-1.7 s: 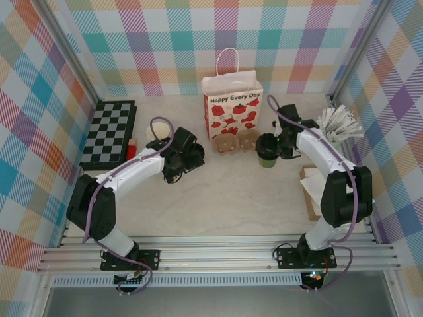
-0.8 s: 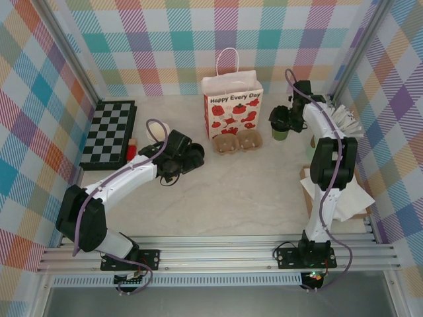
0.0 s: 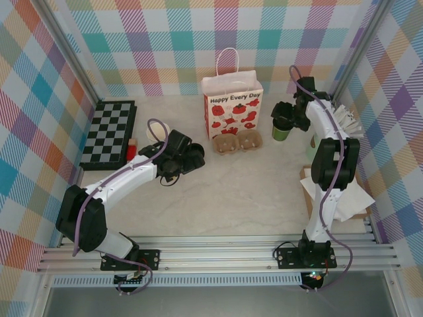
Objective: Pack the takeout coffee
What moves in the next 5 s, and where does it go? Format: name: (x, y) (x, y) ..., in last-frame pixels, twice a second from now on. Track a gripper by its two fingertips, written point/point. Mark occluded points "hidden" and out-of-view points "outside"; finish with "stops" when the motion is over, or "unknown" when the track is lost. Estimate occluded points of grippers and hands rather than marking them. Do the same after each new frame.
brown pulp cup carrier: (237, 142) (237, 142) (237, 142) (238, 143) (247, 151) (262, 168) (281, 156) (301, 144) (285, 119) (256, 113) (246, 130)
red and white paper bag: (232, 105) (232, 105) (232, 105) (232, 105) (232, 105) (229, 104) (234, 132) (239, 159) stops
robot's left gripper: (178, 173)/(199, 163) (173, 170)/(193, 157) (166, 172)/(186, 158) (177, 150)/(199, 139) (186, 93)/(206, 84) (204, 97)/(205, 96) (211, 126)/(211, 126) (194, 143)/(216, 143) (211, 122)/(223, 131) (220, 129)/(221, 130) (224, 130)/(224, 130)
robot's right gripper: (276, 117)/(296, 126) (254, 120)/(277, 123) (231, 146)/(251, 144) (233, 145)/(245, 144) (243, 150)/(246, 150) (262, 168)/(265, 167) (289, 154)/(291, 155) (305, 143)/(308, 143) (283, 117)/(286, 118) (248, 113)/(249, 114) (244, 132)/(246, 133)

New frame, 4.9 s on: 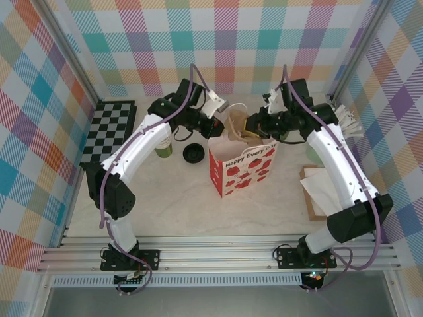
brown pulp cup carrier: (247, 128) (243, 137) (239, 146) (239, 148) (237, 149) (236, 152) (237, 155) hidden hidden hidden hidden
red and white paper bag: (241, 160) (240, 159) (240, 158) (239, 156) (239, 157) (239, 158) (239, 159) (238, 160) (237, 160) (235, 160) (230, 163)
robot's left gripper: (223, 130)/(223, 130) (223, 128)/(223, 128) (220, 126)/(220, 126) (217, 122)/(217, 122) (221, 125)/(221, 125) (222, 126)/(222, 126) (221, 125)/(221, 125) (192, 135)/(204, 143) (235, 155)/(242, 168) (247, 153)/(247, 153) (244, 176)/(244, 176)
robot's right gripper: (243, 129)/(245, 130) (244, 141)/(247, 141) (242, 152)/(244, 151) (239, 149)/(242, 149) (237, 153)/(239, 152) (236, 157)/(239, 157) (239, 166)/(241, 165) (234, 166)/(236, 165) (233, 165)/(236, 165) (232, 163)/(234, 162) (230, 160)/(232, 160)

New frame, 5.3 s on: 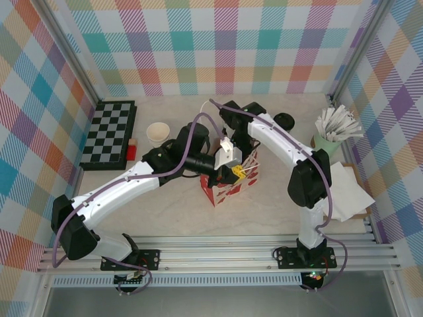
robot's left gripper: (245, 177)/(245, 177) (204, 138)/(218, 160) (182, 130)/(198, 131) (196, 125)/(196, 125) (198, 125)/(198, 125) (196, 124)/(196, 124) (200, 120)/(200, 120) (200, 120)/(200, 120) (200, 121)/(200, 121) (206, 125)/(206, 125) (205, 124)/(205, 124)
robot's right gripper: (229, 163)/(232, 163) (231, 171)/(234, 170) (228, 168)/(231, 167) (229, 168)/(231, 167) (231, 174)/(233, 173) (233, 178)/(235, 177) (232, 179)/(234, 178) (230, 181)/(235, 179) (224, 176)/(238, 170) (219, 168)/(236, 163) (230, 165)/(232, 164)

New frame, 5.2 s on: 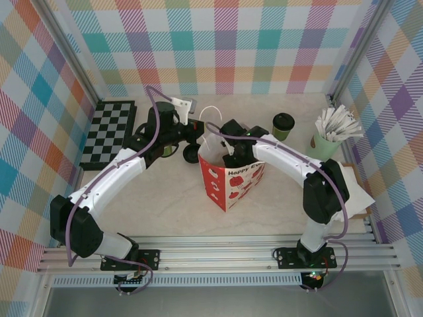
robot's right gripper: (234, 169)/(234, 168) (236, 179)/(237, 179) (238, 180)/(238, 180) (238, 180)/(238, 179) (238, 182)/(239, 182) (237, 183)/(238, 183) (228, 168)/(235, 164) (221, 150)/(235, 145) (217, 135)/(235, 130) (221, 126)/(246, 119) (253, 109)/(280, 107)

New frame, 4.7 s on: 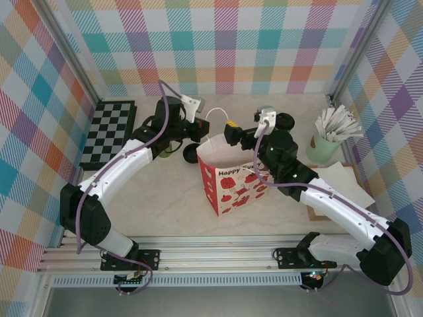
red and white paper bag: (233, 172) (226, 162) (223, 158) (225, 158) (226, 157) (226, 155) (227, 153) (229, 151) (230, 150) (228, 150) (226, 150)
robot's left gripper: (209, 125)/(209, 125) (212, 114)/(215, 116) (171, 123)/(194, 126) (183, 145)/(190, 143) (192, 127)/(192, 127) (205, 121)/(207, 121) (199, 115)/(214, 117) (164, 130)/(186, 121) (148, 135)/(171, 122) (150, 133)/(174, 122) (147, 130)/(172, 119)
robot's right gripper: (229, 121)/(255, 116) (259, 113)/(285, 112) (246, 133)/(265, 130) (244, 133)/(252, 132) (241, 153)/(248, 152) (230, 163)/(237, 164) (242, 146)/(263, 146) (251, 134)/(269, 130) (253, 130)/(257, 129) (247, 137)/(249, 137) (257, 128)/(279, 129)

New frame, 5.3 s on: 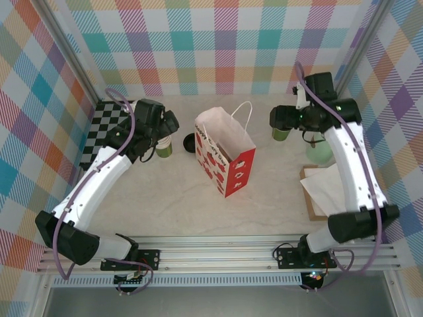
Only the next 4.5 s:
green coffee cup with black lid: (282, 127) (282, 127) (282, 127) (282, 127) (281, 127) (285, 148) (283, 175) (280, 181) stops
robot's left gripper: (144, 132)/(169, 120) (138, 135)/(162, 123) (135, 136)/(159, 124) (133, 137)/(158, 125) (133, 137)/(158, 125) (134, 140)/(159, 128) stops
robot's right gripper: (275, 120)/(302, 121) (274, 124)/(297, 123) (274, 120)/(296, 118) (273, 122)/(295, 119) (273, 124)/(292, 121) (276, 141)/(296, 140) (273, 171)/(296, 170) (270, 178)/(294, 179) (271, 182)/(296, 183) (272, 182)/(297, 183)

